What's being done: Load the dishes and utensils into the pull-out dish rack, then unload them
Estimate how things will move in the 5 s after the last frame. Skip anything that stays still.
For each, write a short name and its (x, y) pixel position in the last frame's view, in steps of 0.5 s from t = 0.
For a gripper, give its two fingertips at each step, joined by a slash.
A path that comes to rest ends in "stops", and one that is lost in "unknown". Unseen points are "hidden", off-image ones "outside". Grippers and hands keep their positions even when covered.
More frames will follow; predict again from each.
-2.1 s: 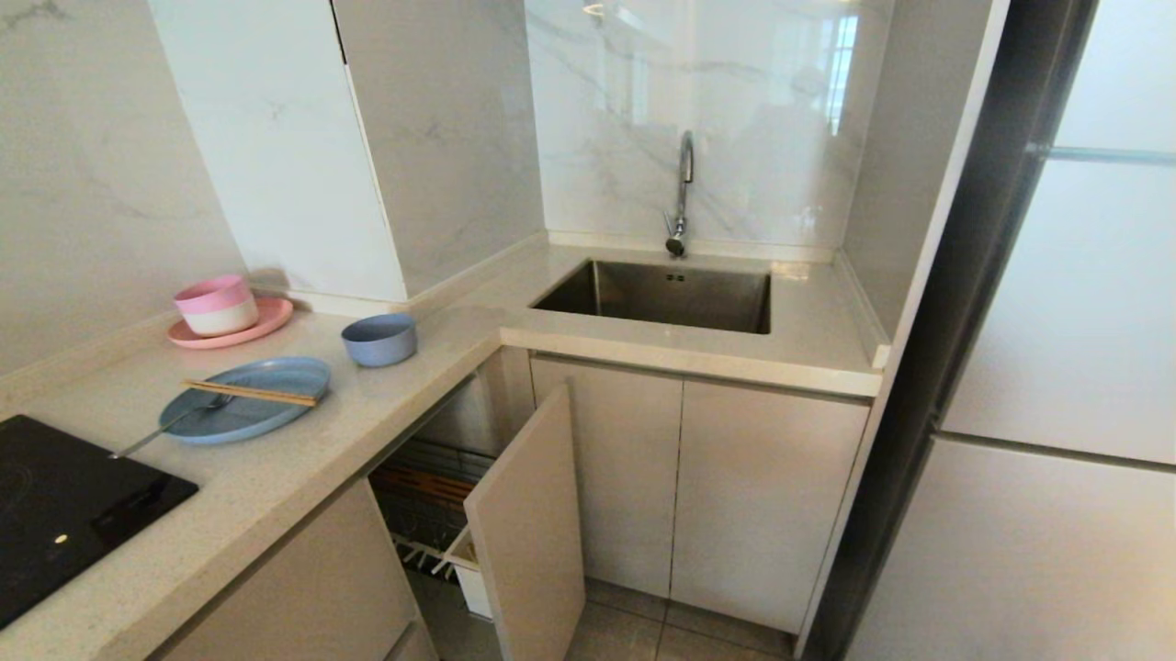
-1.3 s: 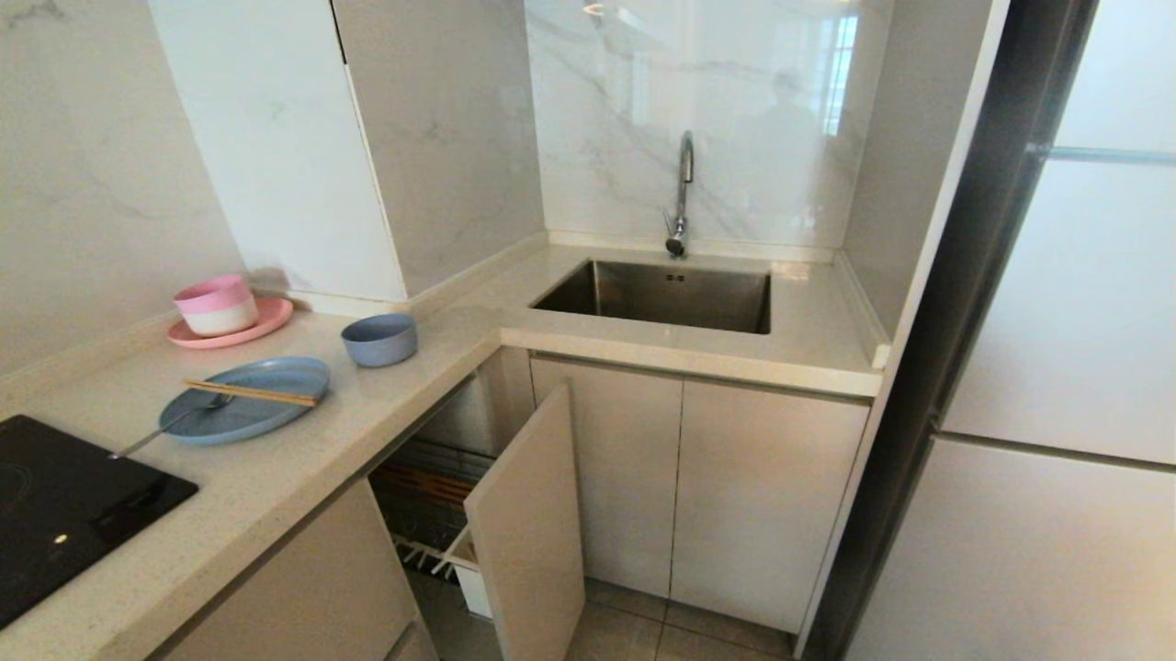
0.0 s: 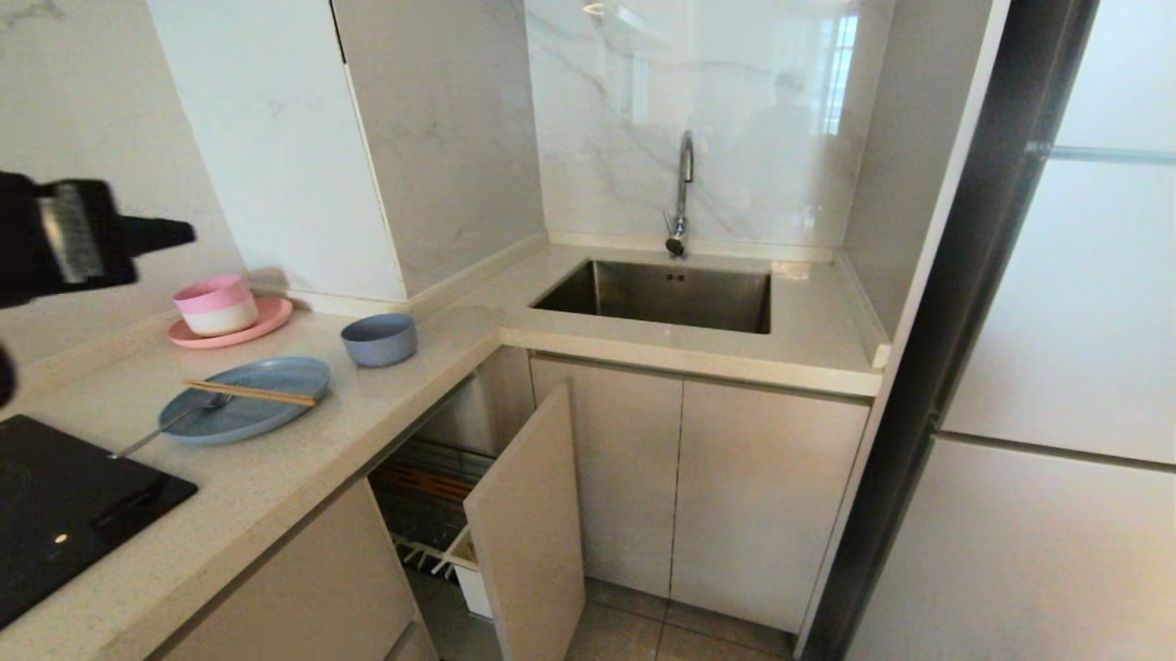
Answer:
pull-out dish rack drawer: (467, 520) (467, 520) (467, 520) (467, 520) (467, 520) (468, 520) (491, 527) (506, 532) (526, 538) (543, 543) (554, 546)
robot's left gripper: (197, 237)/(199, 237) (389, 340)/(391, 339) (438, 395)/(440, 395) (460, 430)/(461, 430) (479, 453)/(481, 453) (497, 464)/(498, 464) (520, 472)/(522, 472) (548, 479)/(550, 479) (574, 490)/(576, 490) (601, 500)/(602, 501) (624, 511)/(625, 511)

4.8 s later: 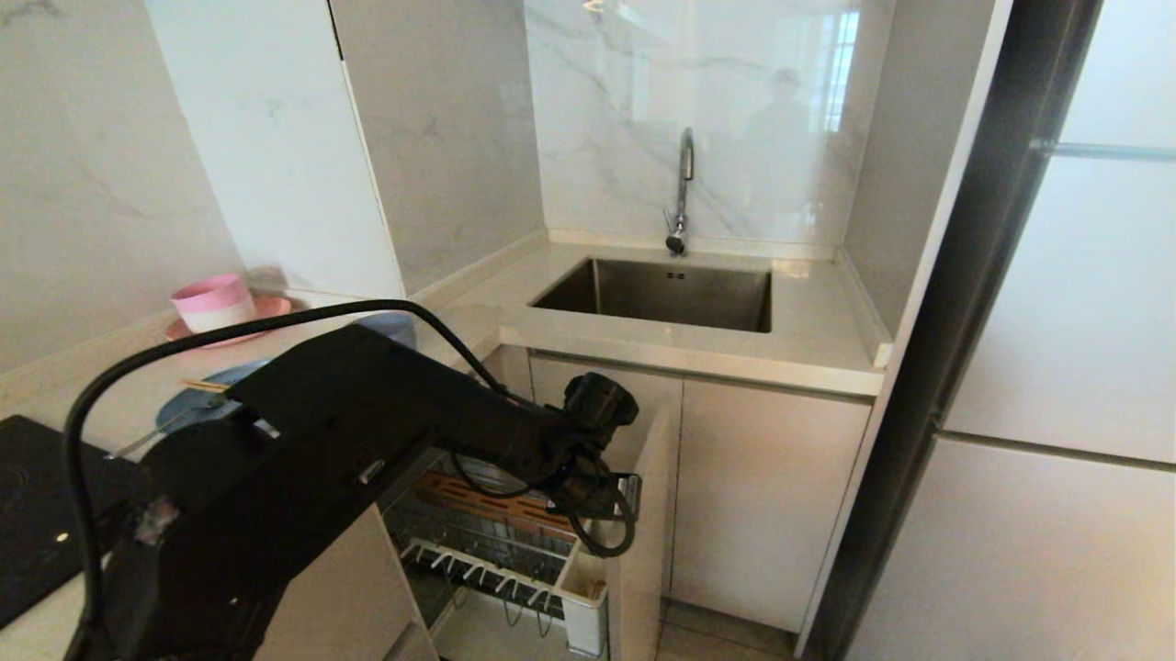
blue bowl: (379, 340) (379, 340) hidden hidden (379, 340) (379, 340) (379, 340) (379, 340) (379, 340) (377, 338) (356, 312)
robot's left gripper: (616, 508)/(618, 508) (612, 503)/(613, 503) (564, 437)/(566, 437) (479, 332)/(481, 332) (165, 316)/(168, 316) outside (44, 657)/(47, 657) outside outside stops

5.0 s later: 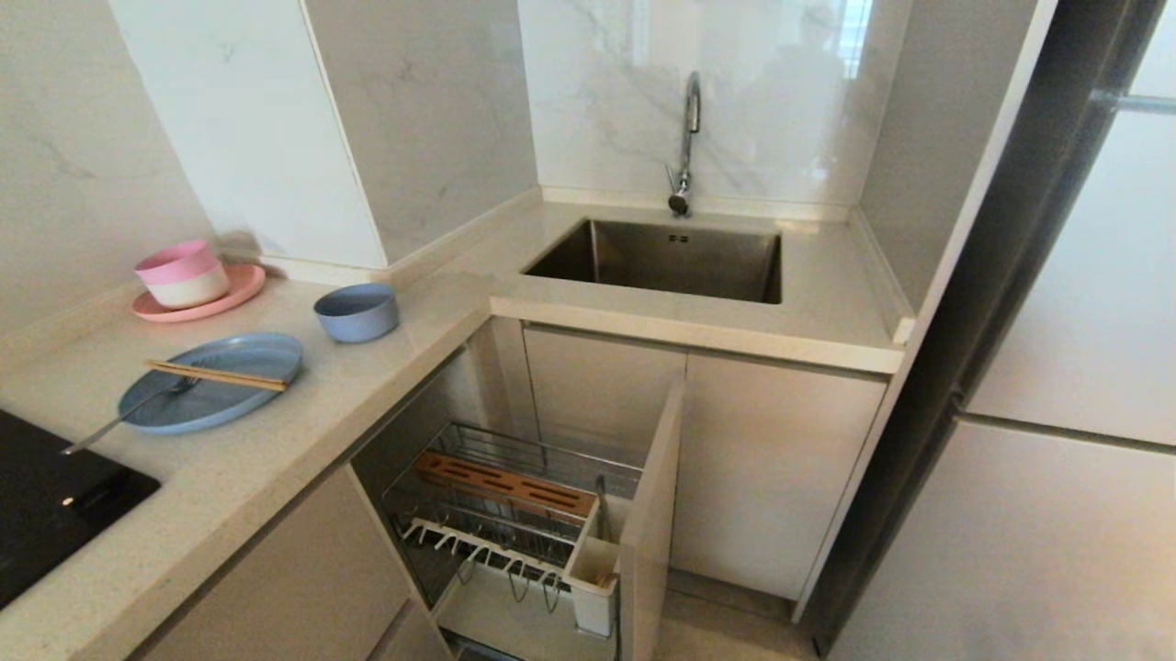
pull-out dish rack drawer: (555, 529) (549, 507) (543, 486) (535, 467) (531, 459) stops
blue bowl: (356, 312) (321, 281) (286, 250) (239, 217) (215, 202) stops
robot's left gripper: outside outside outside outside outside outside outside outside (171, 140)/(174, 139) (182, 160)/(216, 151) (171, 163)/(252, 142)

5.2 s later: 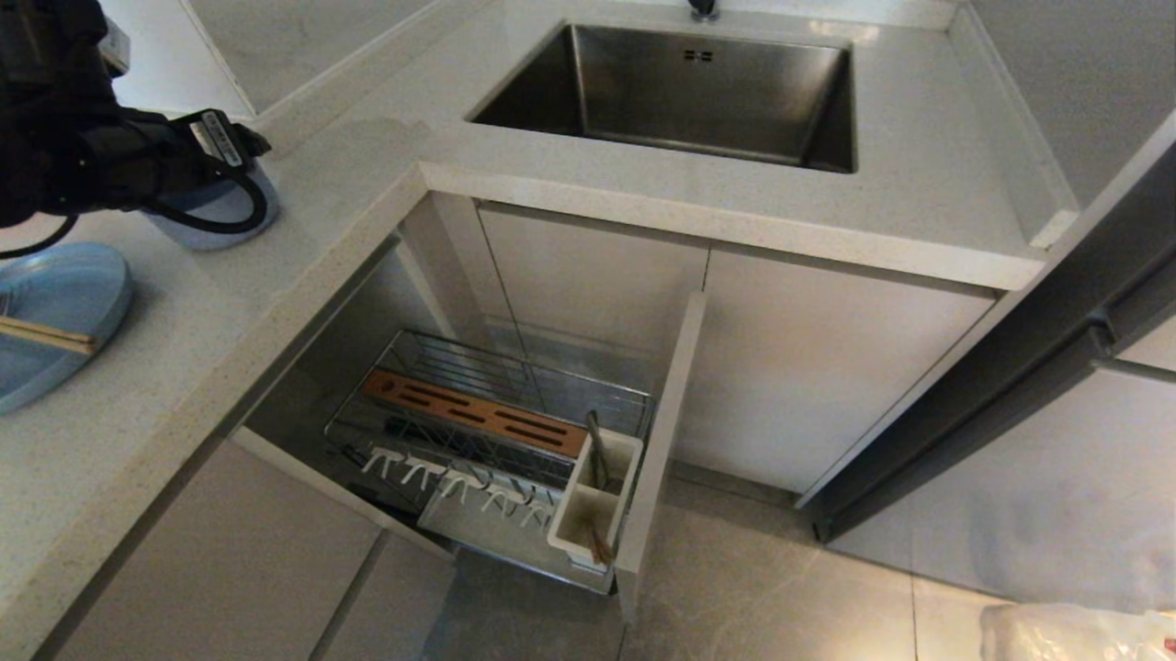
blue bowl: (209, 198) (209, 198) (208, 199) (193, 202) (160, 183) (138, 143) (235, 78) (363, 163) (400, 218) (437, 272) (472, 322)
robot's left gripper: (175, 169)/(263, 147) (200, 187)/(295, 163) (211, 182)/(280, 165) (241, 172)/(245, 172) (210, 145)/(213, 144) (175, 76)/(179, 75) outside (375, 82)/(377, 79) (434, 113)/(435, 109) (438, 202)/(439, 199) (464, 268)/(464, 265)

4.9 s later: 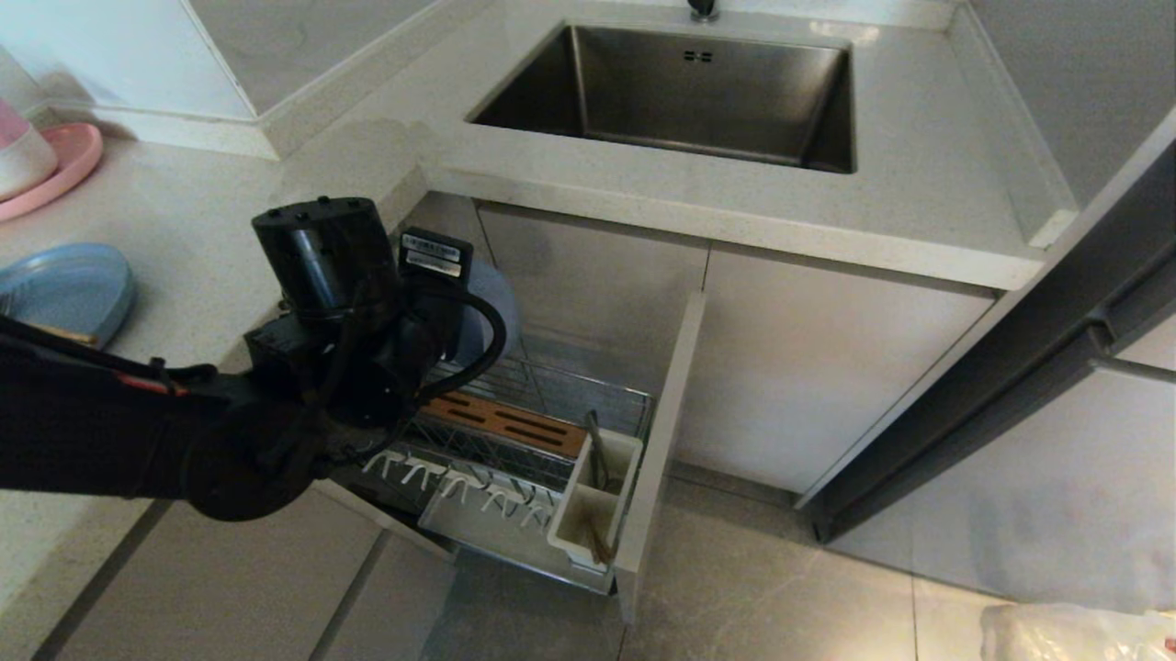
blue bowl: (469, 319) (492, 335) (503, 354) (517, 360) (520, 364) (520, 366) (518, 370) stops
robot's left gripper: (460, 261)/(460, 259) (486, 284)/(487, 282) (497, 310)/(497, 308) (514, 320)/(515, 318) (519, 323)/(519, 321) (515, 327)/(516, 325) (515, 331)/(515, 330) (516, 337)/(517, 335) (516, 345)/(520, 332) (509, 356)/(522, 315) (501, 362)/(521, 306)

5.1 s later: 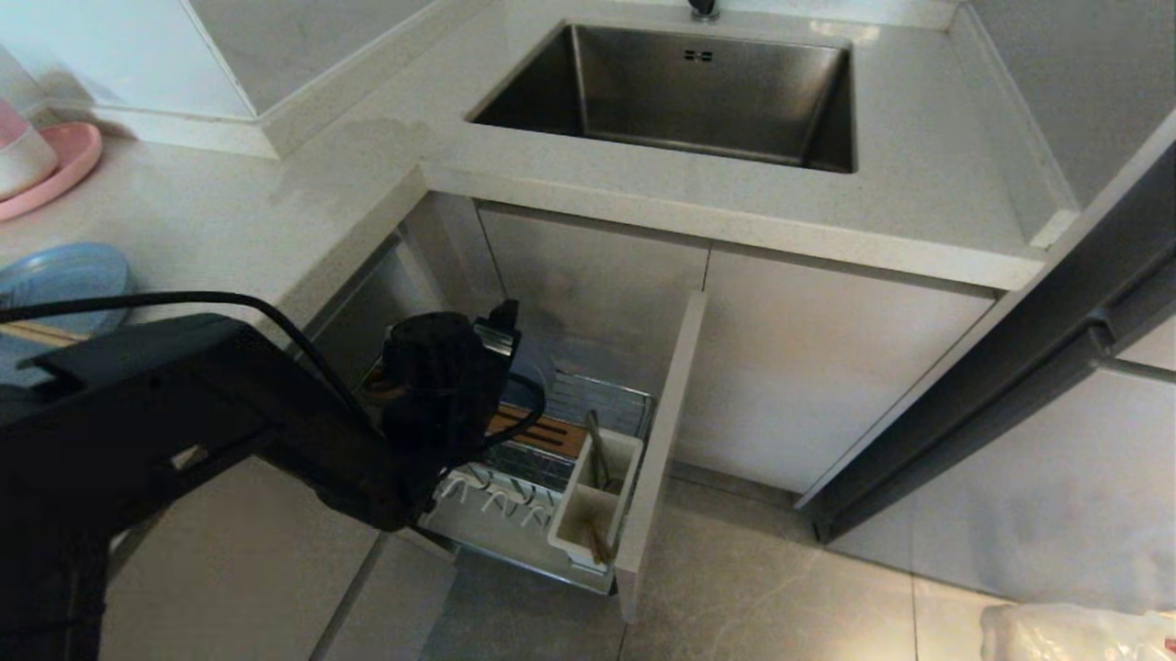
robot's left gripper: (493, 362)/(515, 303) (465, 334)/(477, 299) (477, 326)/(478, 324) (402, 237)/(405, 236) outside outside outside outside outside outside outside

